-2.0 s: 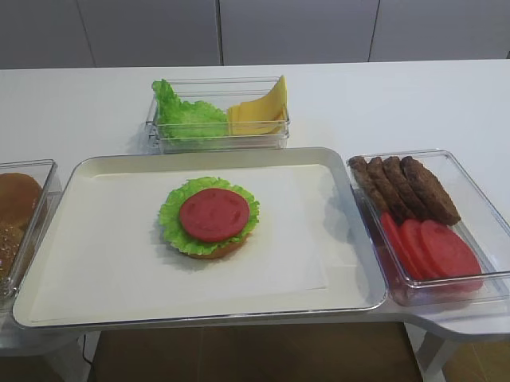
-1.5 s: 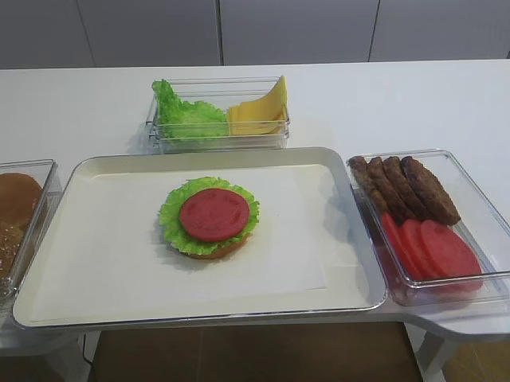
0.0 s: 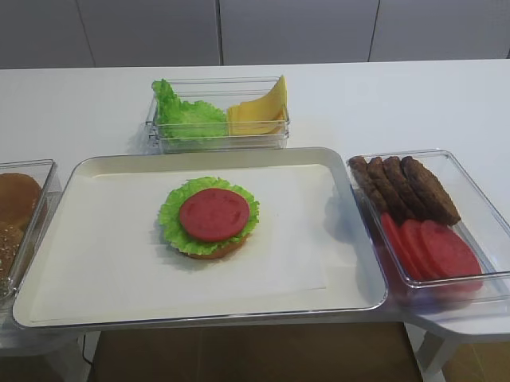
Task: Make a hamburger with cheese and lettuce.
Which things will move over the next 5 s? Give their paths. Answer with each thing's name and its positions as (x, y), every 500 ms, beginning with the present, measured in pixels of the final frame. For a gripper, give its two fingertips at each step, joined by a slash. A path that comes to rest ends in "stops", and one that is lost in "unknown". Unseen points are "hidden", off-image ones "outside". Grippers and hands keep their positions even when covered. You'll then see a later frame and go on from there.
robot's right gripper: outside outside (417, 38)/(449, 35) (342, 114)/(369, 103) (340, 148)/(364, 136) (336, 162)/(360, 151) (333, 162)/(359, 155) (337, 160)/(363, 152) (338, 167)/(363, 159) (346, 165)/(358, 161) (348, 163)/(357, 161)

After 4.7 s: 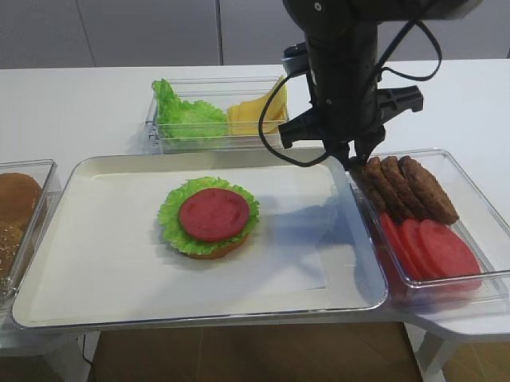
brown meat patty: (367, 187) (367, 182) (369, 166) (365, 154) (352, 156) (338, 158) (302, 162) (253, 169) (233, 184) (229, 189) (224, 198)
robot's right gripper: (348, 164)/(357, 161) (349, 160)/(358, 158) (353, 134)/(363, 131) (360, 110)/(370, 108) (366, 98)/(376, 96) (329, 110)/(339, 107) (287, 119)/(297, 116) (228, 132)/(238, 128) (200, 164)/(209, 160) (202, 161)/(211, 157) (201, 162)/(213, 155)

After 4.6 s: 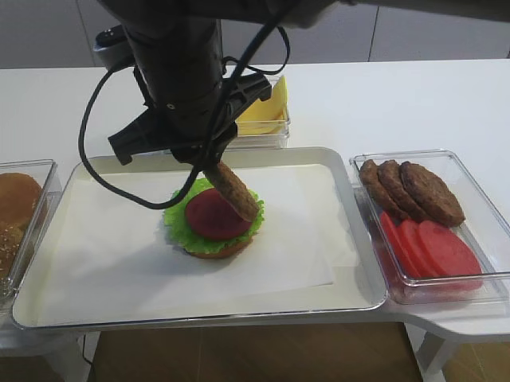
brown meat patty: (229, 189) (222, 201) (214, 213) (209, 220) stops
robot's right gripper: (202, 161)/(211, 157) (198, 163)/(216, 154) (192, 169)/(214, 158) (183, 164)/(206, 154) (218, 157)/(246, 145) (314, 115)/(348, 107) (456, 84)/(496, 84) outside outside stops

